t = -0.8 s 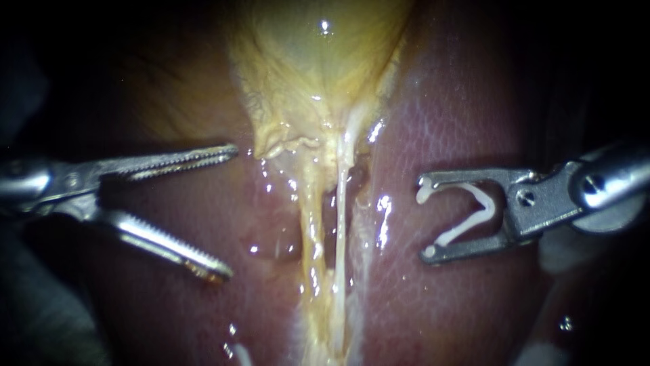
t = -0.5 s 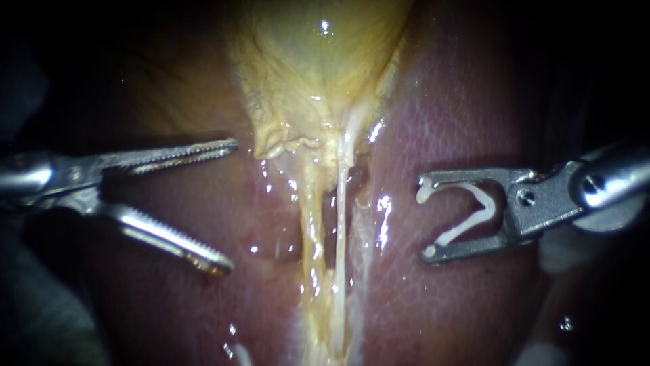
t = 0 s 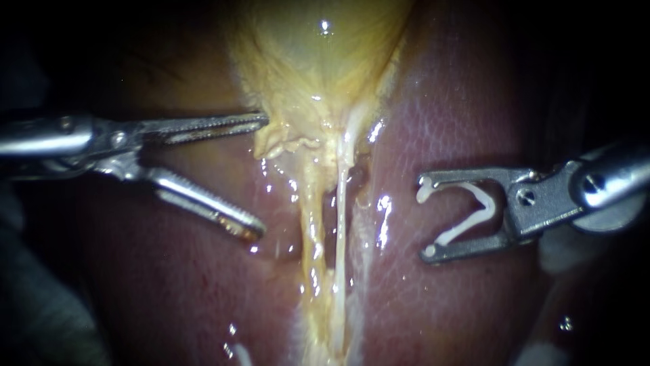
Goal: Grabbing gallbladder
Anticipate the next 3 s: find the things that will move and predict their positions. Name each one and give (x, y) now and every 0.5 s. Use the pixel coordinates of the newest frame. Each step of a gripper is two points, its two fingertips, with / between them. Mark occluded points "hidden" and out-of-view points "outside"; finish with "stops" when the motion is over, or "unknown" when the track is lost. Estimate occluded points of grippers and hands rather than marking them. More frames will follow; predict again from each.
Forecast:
left gripper: (267, 119)/(263, 233) (282, 121)/(283, 204) (293, 123)/(295, 179) (297, 124)/(297, 159) (301, 125)/(298, 139) (282, 110)/(279, 122) (258, 92)/(255, 105)

